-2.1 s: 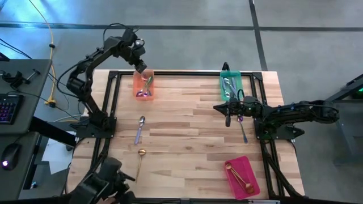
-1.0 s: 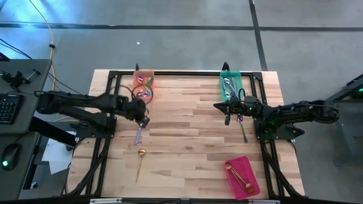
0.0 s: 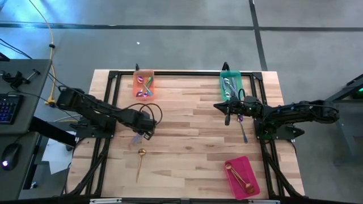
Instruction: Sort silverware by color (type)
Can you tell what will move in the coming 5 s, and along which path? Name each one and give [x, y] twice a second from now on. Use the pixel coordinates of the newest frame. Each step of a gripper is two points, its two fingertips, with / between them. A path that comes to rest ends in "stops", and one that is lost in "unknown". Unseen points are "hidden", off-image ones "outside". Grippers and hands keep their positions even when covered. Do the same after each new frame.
silver spoon with lavender handle: [141, 130] [166, 127] [186, 123] stops
robot's left gripper: [140, 129]/[142, 130] [164, 120]/[164, 120] [168, 117]/[168, 117] [175, 116]/[175, 116] [173, 111]/[173, 111] stops
robot's right gripper: [213, 106]/[213, 106] [213, 105]/[213, 105] [211, 109]/[211, 107] [196, 112]/[199, 109] [184, 119]/[187, 116] [184, 119]/[185, 118] [189, 114]/[189, 114] [192, 111]/[193, 110] [187, 122]/[190, 121] [188, 119]/[192, 118] [186, 121]/[189, 119]

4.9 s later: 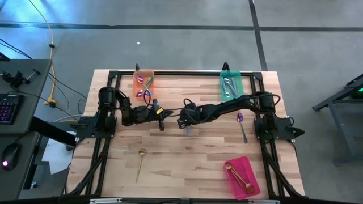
silver spoon with lavender handle: [188, 122] [194, 123] [198, 123] [203, 117] [207, 110] [211, 104] [214, 98] [215, 96] stops
robot's right gripper: [185, 120]/[189, 119] [193, 123]/[196, 121] [198, 122]/[199, 121] [198, 118]/[199, 117] [220, 93]/[220, 92] [216, 93]/[217, 92] [215, 107]/[215, 103] [217, 105]/[217, 101] stops

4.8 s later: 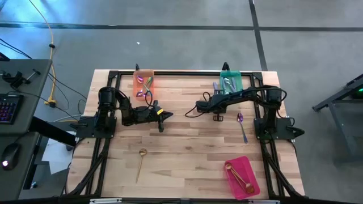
silver spoon with lavender handle: [217, 96] [217, 96] [213, 98] [225, 85] [230, 81] [229, 83] [228, 86] stops
robot's left gripper: [173, 114]/[173, 114] [173, 114]/[173, 114] [173, 114]/[173, 114] [173, 114]/[173, 114] [173, 115]/[173, 115] [174, 115]/[174, 115] [173, 115]/[173, 115] [174, 120]/[174, 120] [175, 131]/[175, 131] [158, 144]/[158, 144] [141, 160]/[145, 162]
robot's right gripper: [219, 106]/[219, 103] [218, 105]/[218, 103] [214, 105]/[214, 105] [220, 91]/[220, 91] [230, 86]/[230, 86] [232, 92]/[232, 92] [224, 87]/[226, 84] [200, 109]/[200, 109] [204, 115]/[204, 115] [204, 113]/[204, 113] [204, 108]/[204, 108]

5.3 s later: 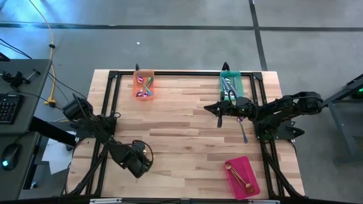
gold spoon: hidden hidden [162, 139] [169, 122] [171, 114] [171, 112] [178, 111] [205, 123] [226, 156] [240, 178] [241, 178]
robot's left gripper: [139, 158]/[143, 160] [144, 155]/[145, 155] [162, 144]/[163, 144] [173, 122]/[173, 122] [173, 112]/[173, 112] [173, 112]/[173, 112] [173, 106]/[173, 109] [173, 108]/[173, 109] stops
robot's right gripper: [204, 108]/[204, 108] [204, 108]/[204, 108] [203, 108]/[203, 108] [194, 114]/[194, 114] [172, 120]/[172, 115] [165, 117]/[165, 116] [173, 115]/[173, 114] [202, 132]/[202, 132] [237, 167]/[237, 167] [246, 176]/[246, 176] [248, 183]/[248, 183]

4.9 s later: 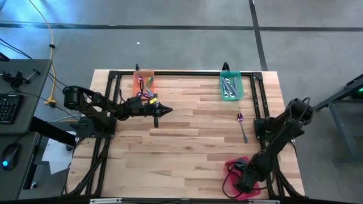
iridescent purple spoon: [242, 127] [242, 127] [242, 127] [242, 127] [239, 127] [223, 124] [203, 114] [197, 112] [197, 114] stops
robot's left gripper: [173, 109]/[173, 110] [173, 110]/[173, 110] [173, 110]/[173, 110] [173, 110]/[173, 110] [173, 110]/[173, 110] [173, 111]/[173, 111] [175, 115]/[175, 116] [185, 115]/[185, 120] [197, 115]/[196, 121] [199, 116]/[198, 120] [199, 117]/[199, 117]
robot's right gripper: [247, 183]/[247, 183] [241, 181]/[243, 179] [243, 140]/[244, 140] [239, 129]/[244, 128] [238, 125]/[240, 125] [222, 124]/[222, 124] [201, 112]/[201, 112] [197, 112]/[197, 112] stops

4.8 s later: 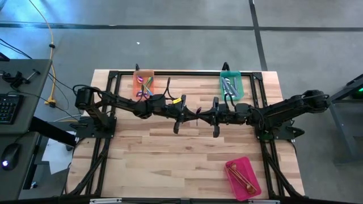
iridescent purple spoon: [197, 116] [197, 115] [174, 106] [159, 95] [145, 84] [144, 80] [145, 78] [144, 80] [145, 83] stops
robot's left gripper: [199, 117]/[199, 118] [198, 116]/[198, 116] [176, 107]/[176, 107] [147, 84]/[147, 84] [144, 85]/[144, 85] [143, 80]/[143, 80] [144, 77]/[144, 77] [143, 80]/[143, 80] [143, 81]/[144, 81] [150, 79]/[151, 80] [171, 90]/[171, 91]
robot's right gripper: [197, 115]/[197, 115] [197, 115]/[197, 113] [198, 115]/[198, 111] [199, 116]/[199, 115] [199, 117]/[199, 115] [199, 117]/[199, 115] [199, 117]/[200, 115] [199, 117]/[200, 115] [199, 118]/[199, 116] [199, 118]/[199, 118] [205, 116]/[205, 116]

